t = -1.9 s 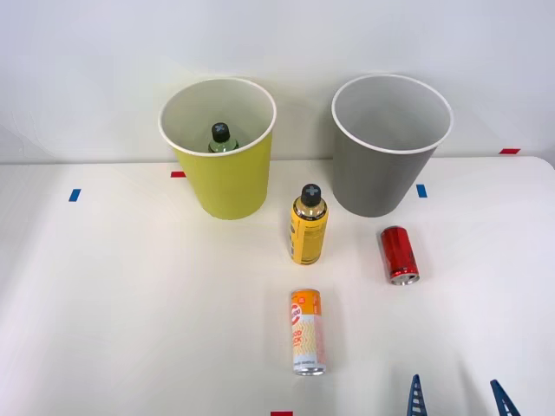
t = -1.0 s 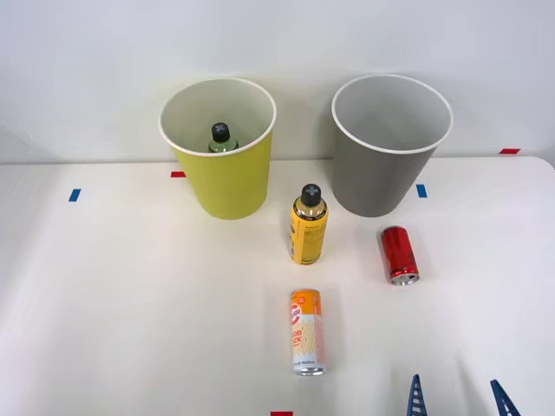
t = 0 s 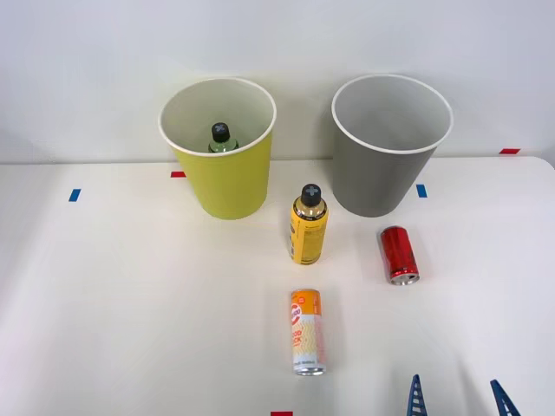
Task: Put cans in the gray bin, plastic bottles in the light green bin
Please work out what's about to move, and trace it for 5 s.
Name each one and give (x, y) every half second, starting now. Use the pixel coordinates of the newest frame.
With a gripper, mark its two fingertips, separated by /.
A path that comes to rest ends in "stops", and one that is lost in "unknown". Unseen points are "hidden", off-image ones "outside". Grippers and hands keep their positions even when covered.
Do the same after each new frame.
robot's right gripper: (420, 379)/(491, 385) (420, 379)/(491, 385) (420, 379)/(491, 385) (419, 380)/(491, 385) (432, 374)/(503, 373) (428, 352)/(493, 343) (391, 298)/(449, 286) (385, 287)/(440, 280) (382, 247)/(435, 247) (383, 238)/(432, 239) (387, 239)/(433, 242)

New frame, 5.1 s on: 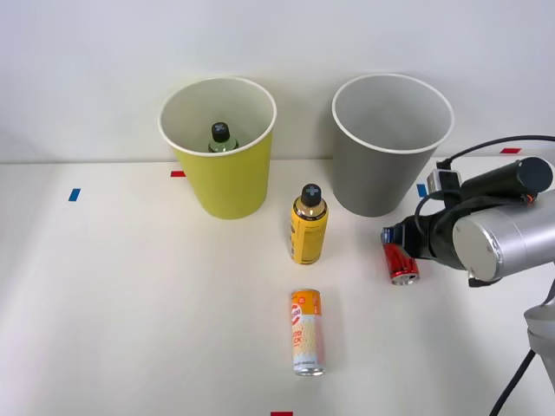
red soda can: (400, 256) (400, 256) (400, 256) (400, 256) (398, 256) (396, 257) (398, 257) (408, 252) (400, 221) (392, 187) (398, 115)
robot's right gripper: (388, 240)/(433, 243) (384, 235)/(427, 239) (384, 239)/(426, 244) (383, 244)/(423, 249) (379, 246)/(416, 250) (393, 248)/(396, 249) (390, 243)/(392, 244) (399, 242)/(401, 242) (386, 220)/(388, 220) (378, 171)/(380, 171) (389, 93)/(391, 93)

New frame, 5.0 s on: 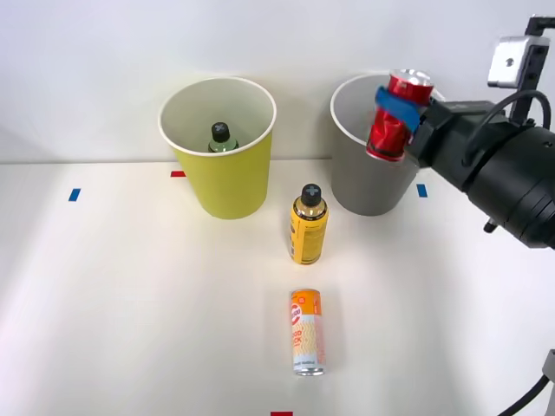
red soda can: (398, 115) (403, 63) (415, 44) (413, 51) (410, 51) hidden hidden hidden hidden hidden hidden
robot's right gripper: (389, 93)/(391, 93) (396, 36)/(399, 36) (411, 21)/(413, 21) (409, 29)/(411, 29) (396, 30)/(423, 32) (381, 29)/(433, 34) (395, 55)/(452, 55) (422, 89)/(485, 90) (435, 175)/(503, 175) (431, 230)/(501, 227) (432, 259)/(504, 257)

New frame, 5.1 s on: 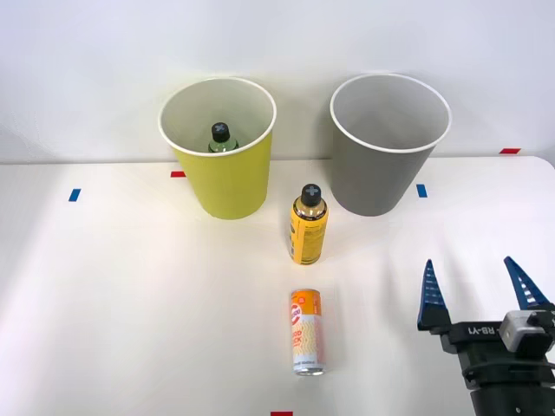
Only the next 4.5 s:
robot's right gripper: (433, 263)/(505, 261) (431, 275)/(503, 274) (436, 286)/(504, 293) (425, 314)/(492, 318) (406, 337)/(477, 338) (396, 356)/(466, 357) (397, 360)/(467, 362) stops

